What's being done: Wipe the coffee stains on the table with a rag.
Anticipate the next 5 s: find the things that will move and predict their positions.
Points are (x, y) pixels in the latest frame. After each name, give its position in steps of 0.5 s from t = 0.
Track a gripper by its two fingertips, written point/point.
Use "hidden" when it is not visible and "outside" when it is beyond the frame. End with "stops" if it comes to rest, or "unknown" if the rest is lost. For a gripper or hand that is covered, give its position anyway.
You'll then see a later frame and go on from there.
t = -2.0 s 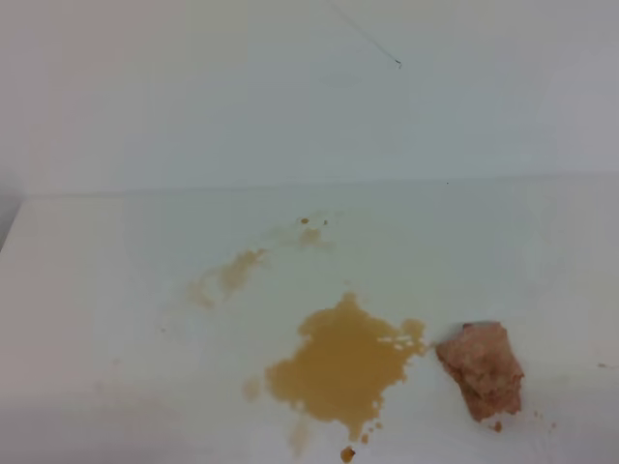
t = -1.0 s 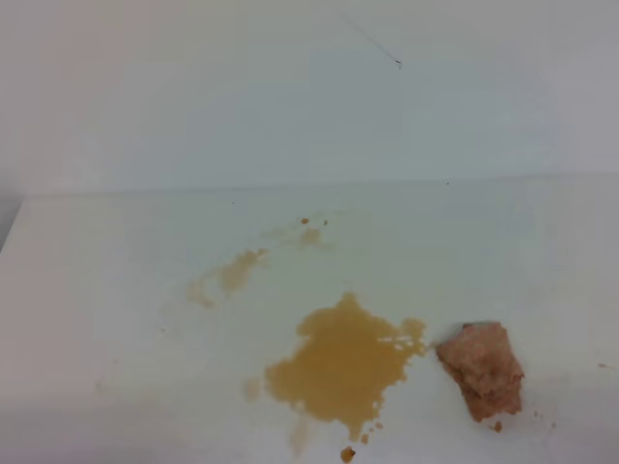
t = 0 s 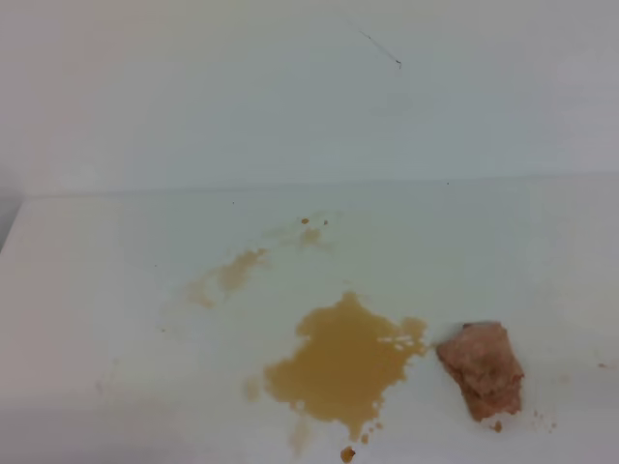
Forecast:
brown rag: (483, 369) (483, 369) (483, 369) (483, 369) (483, 369) (483, 369) (478, 368) (459, 357) (425, 338) (383, 328) (356, 336)
robot's right gripper: outside outside outside outside (523, 330)/(528, 329) (456, 358)/(500, 337) (451, 382)/(493, 361) (465, 387)/(470, 384) (438, 347)/(438, 347) (398, 360)/(398, 360) (364, 376)/(364, 376)

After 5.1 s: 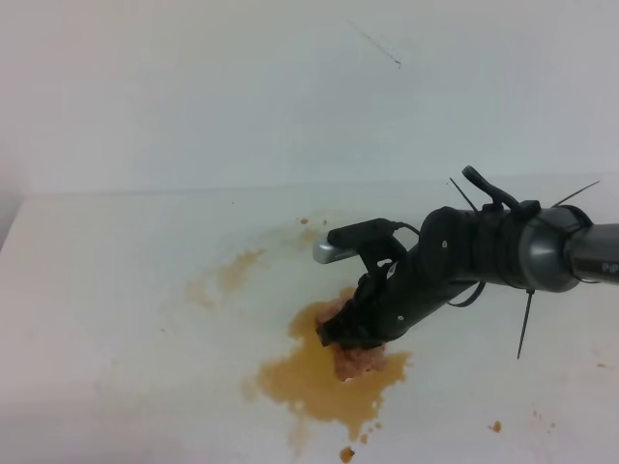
brown rag: (352, 338) (370, 330) (454, 352) (418, 350) (350, 408) (320, 419) (296, 410) (285, 417) (303, 364) (370, 299) (389, 304)
robot's right gripper: (361, 374)/(361, 374) (368, 319)/(368, 319) (447, 325)/(447, 325) (436, 361)/(436, 361) (356, 420)/(357, 420) (318, 419)/(318, 419) (278, 381)/(278, 381) (275, 422)/(275, 422) (294, 366)/(294, 366) (366, 299)/(366, 299) (387, 264)/(387, 264)

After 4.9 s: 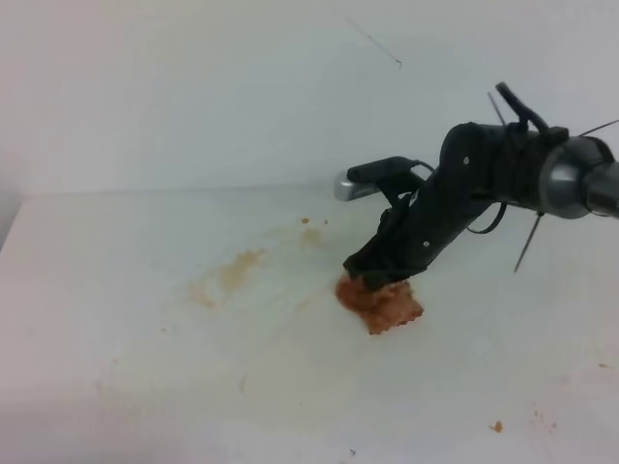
brown rag: (378, 301) (435, 318) (491, 335) (495, 335) (499, 335) stops
robot's right gripper: (381, 273)/(381, 273) (467, 249)/(467, 249) (518, 296)/(532, 290) (502, 269)/(558, 246) (599, 171)/(601, 170) outside outside outside outside outside outside

